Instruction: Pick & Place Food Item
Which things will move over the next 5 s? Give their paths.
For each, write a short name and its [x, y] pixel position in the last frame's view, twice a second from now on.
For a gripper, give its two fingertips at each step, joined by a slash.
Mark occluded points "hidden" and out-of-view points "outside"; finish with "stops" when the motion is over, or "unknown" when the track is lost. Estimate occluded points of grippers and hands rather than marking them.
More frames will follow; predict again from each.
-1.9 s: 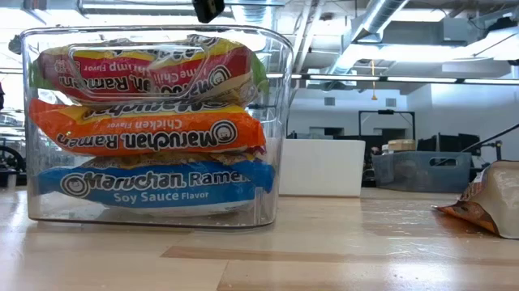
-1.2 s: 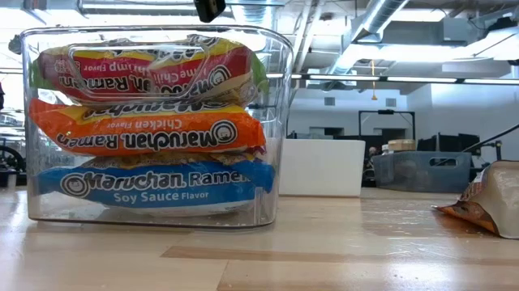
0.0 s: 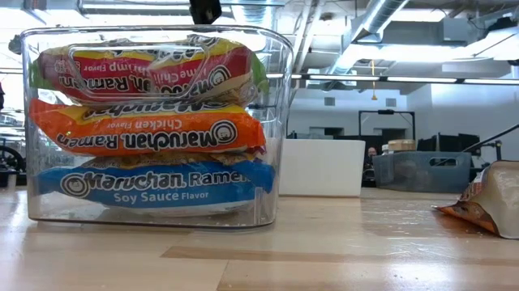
red spice tin: hidden hidden [343, 2] [409, 22] [435, 63] [446, 87] [445, 110] [445, 133] [445, 145] [444, 154] [440, 161]
robot's left gripper: outside outside [195, 11]/outside [197, 16]/outside [202, 40]/[201, 1] [208, 41]/[210, 5] [209, 43]/[211, 10] stops
robot's right gripper: outside outside outside outside/[417, 1] [425, 53]/[443, 59] [441, 77]/[459, 75] [432, 101]/[447, 97] [433, 123]/[450, 119] [433, 137]/[451, 134] [429, 145]/[446, 141] [425, 152]/[442, 147]

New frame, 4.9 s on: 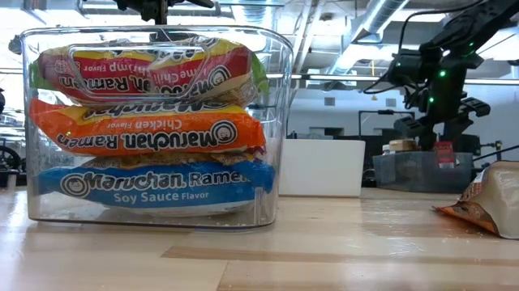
robot's left gripper: [208, 44]/[212, 9] [208, 44]/[212, 9] [207, 45]/[212, 9] [208, 44]/[212, 9] [211, 36]/[211, 1] [212, 30]/outside [214, 23]/outside [218, 14]/outside [218, 15]/outside [218, 15]/outside [216, 8]/outside
robot's right gripper: [425, 152]/[442, 147] [424, 153]/[445, 147] [426, 136]/[450, 132] [410, 97]/[429, 109] [417, 18]/[419, 49] [418, 16]/[420, 48] [410, 29]/[415, 58] [365, 25]/[372, 55] [343, 61]/[361, 89] [366, 37]/[391, 52] [391, 64]/[423, 66]

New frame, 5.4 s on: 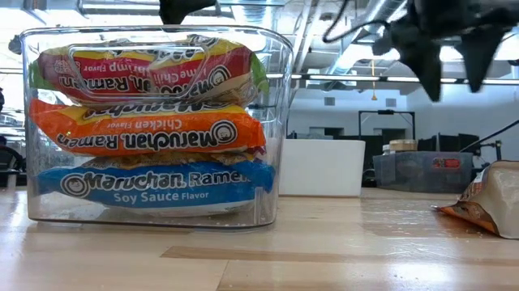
clear bin of ramen packets: [157, 127] [157, 127] [157, 127] [157, 127] [157, 127] [154, 125] [146, 119] [154, 108] stops
orange and beige snack pouch: [493, 200] [493, 200] [493, 200] [493, 200] [493, 200] [488, 199] [475, 198] stops
robot's left gripper: [215, 1]/outside [214, 1]/outside [212, 6]/outside [210, 5]/outside [208, 8]/outside [207, 10]/outside [209, 19]/outside [203, 30]/outside [200, 34]/outside [212, 13]/outside [212, 13]/outside
robot's right gripper: [435, 103]/[473, 94] [435, 145]/[478, 138] [452, 171]/[509, 162] [451, 162]/outside [428, 188]/[492, 171] [443, 215]/[510, 198] [419, 207]/[479, 194] [418, 165]/[479, 155] [374, 99]/[424, 99] [407, 87]/[440, 83] [442, 101]/[427, 104]

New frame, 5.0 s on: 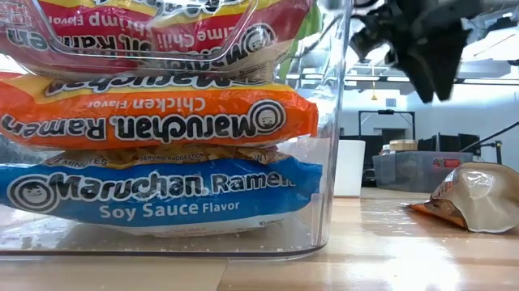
green-handled utensil: hidden hidden hidden hidden hidden hidden hidden hidden hidden [450, 198] [434, 192]
robot's left gripper: [212, 13]/outside [210, 17]/outside [212, 12]/outside [213, 12]/outside [212, 12]/outside [211, 9]/outside [209, 6]/outside outside outside stops
robot's right gripper: [442, 101]/[427, 104] [497, 147]/[459, 140] outside/[489, 161] outside/[481, 175] outside/[494, 186] outside/[486, 194] [501, 210]/[469, 193] [487, 208]/[469, 197] [487, 209]/[478, 204] [461, 205]/[460, 205] [440, 199]/[440, 199]

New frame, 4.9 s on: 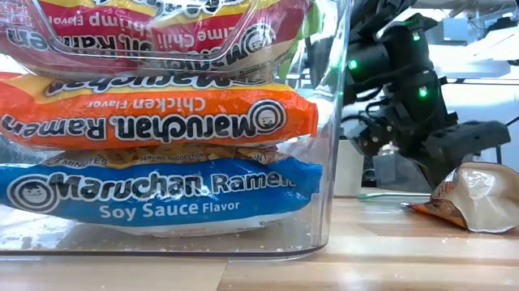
green-handled utensil: [435, 196] [438, 172] [457, 140] hidden hidden hidden hidden hidden hidden hidden hidden
robot's left gripper: outside outside outside [198, 4]/outside [124, 50]/outside [128, 32]/outside [135, 29]/outside [140, 27]/outside stops
robot's right gripper: [443, 202]/[443, 202] [442, 180]/[442, 180] [431, 127]/[431, 127] [334, 77]/[334, 77] [286, 87]/[286, 87] [287, 109]/[287, 109] [292, 115]/[292, 115] [303, 131]/[303, 131] [310, 139]/[310, 139] [307, 148]/[307, 148] [309, 149]/[306, 146]

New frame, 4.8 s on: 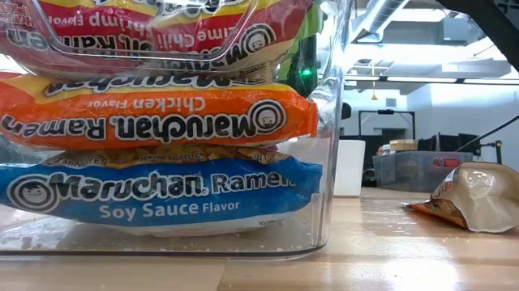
clear bin of ramen packets: [154, 108] [154, 108] [154, 108] [154, 108] [175, 111] [209, 116] [227, 117] [245, 118] stops
robot's left gripper: [141, 27]/outside [141, 27]/outside outside outside [9, 136]/[9, 135] [113, 147]/[113, 147] [146, 145]/[146, 145] [136, 158]/[136, 158] [153, 69]/[153, 69] outside outside
robot's right gripper: [307, 148]/[307, 147] [310, 137]/[308, 135] [321, 9]/[321, 9] outside outside outside outside outside outside outside outside

